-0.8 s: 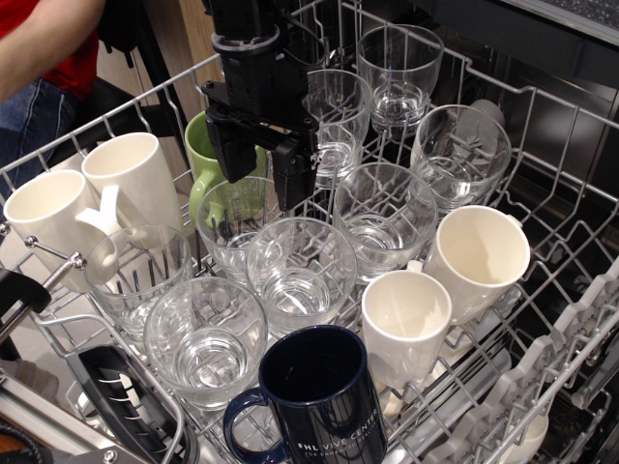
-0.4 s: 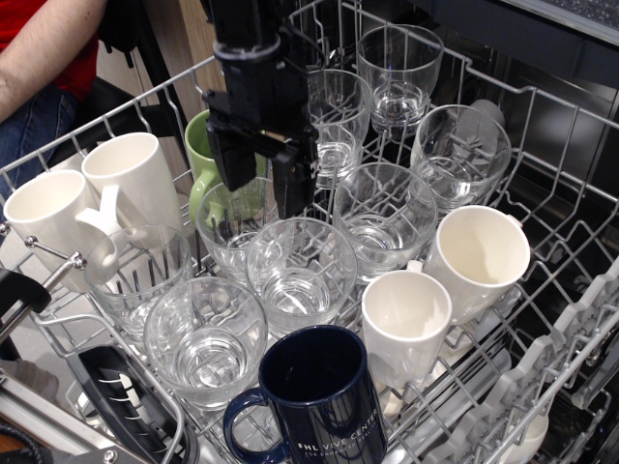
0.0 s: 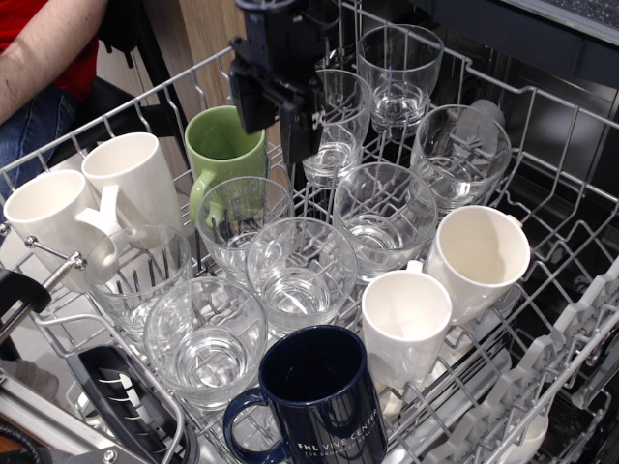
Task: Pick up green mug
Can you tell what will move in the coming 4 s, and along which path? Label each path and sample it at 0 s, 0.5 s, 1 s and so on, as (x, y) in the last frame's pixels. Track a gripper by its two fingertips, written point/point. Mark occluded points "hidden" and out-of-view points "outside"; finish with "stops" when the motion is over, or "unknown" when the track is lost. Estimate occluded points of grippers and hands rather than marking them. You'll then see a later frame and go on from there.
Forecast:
green mug: (226, 171) (226, 171) (226, 171) (226, 171) (226, 171) (226, 172) (224, 169) (219, 152) (205, 132)
black robot gripper: (255, 131)/(300, 160) (248, 132)/(292, 157) (240, 133)/(285, 154) (232, 137)/(277, 154) (225, 154)/(268, 172) (233, 163)/(262, 177) (244, 160)/(257, 170) (240, 140)/(251, 149) (224, 116)/(235, 126)

